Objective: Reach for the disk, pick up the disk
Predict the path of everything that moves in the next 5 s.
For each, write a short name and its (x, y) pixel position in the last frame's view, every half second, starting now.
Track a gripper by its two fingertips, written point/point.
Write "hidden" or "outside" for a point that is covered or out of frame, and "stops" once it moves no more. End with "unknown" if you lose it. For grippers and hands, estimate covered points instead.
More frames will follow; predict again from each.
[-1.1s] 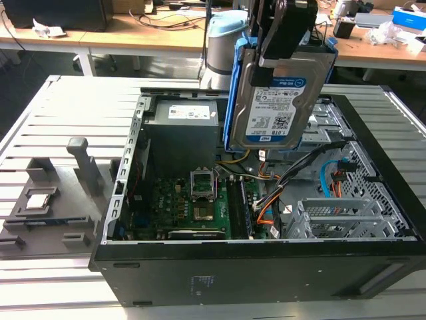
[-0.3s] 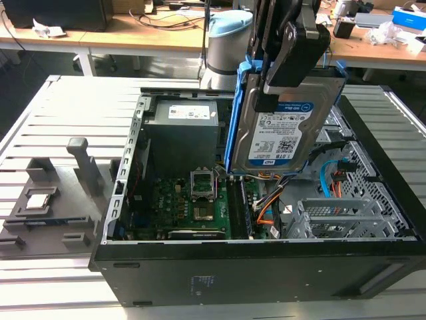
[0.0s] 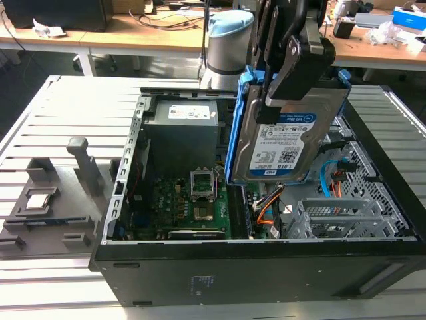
hard disk in blue caddy: (282, 129) (285, 142) (290, 150) (296, 155) (306, 156) (316, 157) (326, 158) (337, 159) (347, 160) (356, 160) (366, 161)
gripper: (257, 104)/(262, 119) (259, 119)/(264, 136) (260, 129)/(265, 146) (268, 130)/(274, 148) (279, 131)/(285, 149) (290, 132)/(297, 150) (302, 134)/(310, 151) (313, 135)/(322, 152) (322, 135)/(331, 152) (332, 136)/(342, 153) (340, 136)/(351, 153)

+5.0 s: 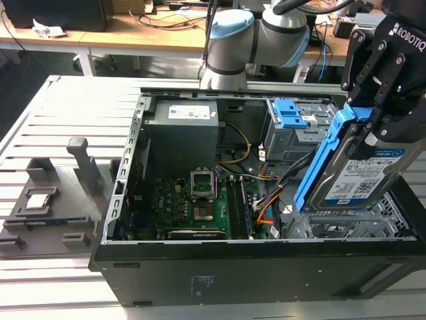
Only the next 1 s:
hard disk in blue caddy: (366, 161) (373, 162) (381, 164)
gripper: (340, 136)/(351, 153) (348, 138)/(359, 155) (356, 141)/(367, 158)

